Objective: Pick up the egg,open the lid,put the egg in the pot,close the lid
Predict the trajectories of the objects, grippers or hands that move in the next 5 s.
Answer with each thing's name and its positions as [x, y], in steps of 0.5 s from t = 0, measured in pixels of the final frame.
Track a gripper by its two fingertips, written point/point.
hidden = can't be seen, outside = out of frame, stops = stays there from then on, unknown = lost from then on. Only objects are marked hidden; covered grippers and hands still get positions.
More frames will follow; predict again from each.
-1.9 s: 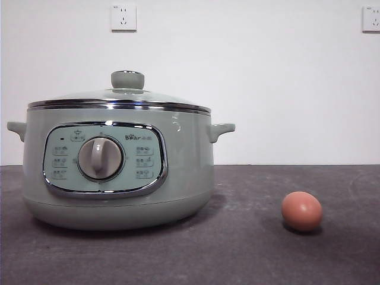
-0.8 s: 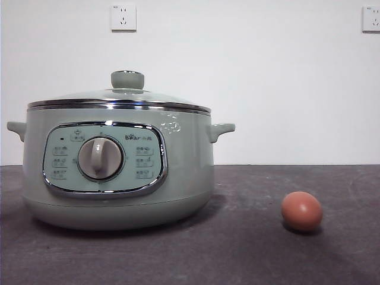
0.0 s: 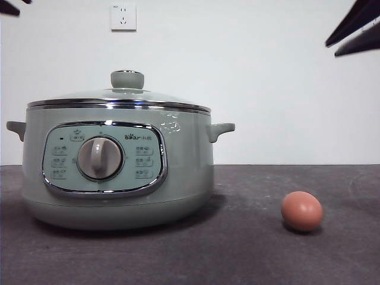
brown egg: [302, 211] [302, 211] [301, 211] [297, 211] [311, 162] [328, 114] [332, 107] [313, 96] [217, 14] hidden hidden
left gripper: [19, 13]/[31, 2] [20, 11]/[34, 0] outside outside outside [96, 54]/[131, 36] [116, 88]/[153, 83] [118, 87]/[147, 85] outside outside outside
right gripper: [326, 45]/[335, 55] [293, 48]/[330, 83] [270, 135]/[319, 146] [273, 193]/[316, 197] [289, 163]/[331, 164] [306, 114]/[349, 114] [309, 107]/[353, 107] [292, 95]/[332, 97] [198, 10]/[227, 28] [152, 92]/[180, 101] [116, 146]/[146, 151]

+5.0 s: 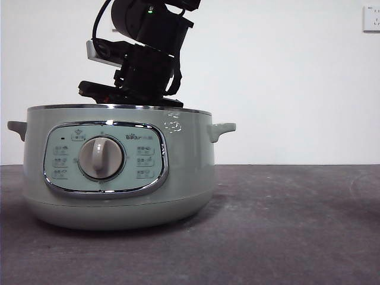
glass lid with knob: hidden hidden hidden [77, 32] [103, 76] [115, 91] [122, 94] [121, 94] [119, 94] [115, 94] [115, 94]
left gripper: outside outside outside [70, 12]/[106, 14] [102, 59]/[133, 61] [115, 82]/[145, 83] [119, 86]/[150, 85] [118, 86]/[148, 85] [116, 86]/[148, 84] [112, 84]/[147, 83] outside
right gripper: [116, 146]/[146, 151] [112, 153]/[149, 158] [155, 95]/[197, 95] outside outside outside outside outside outside outside outside

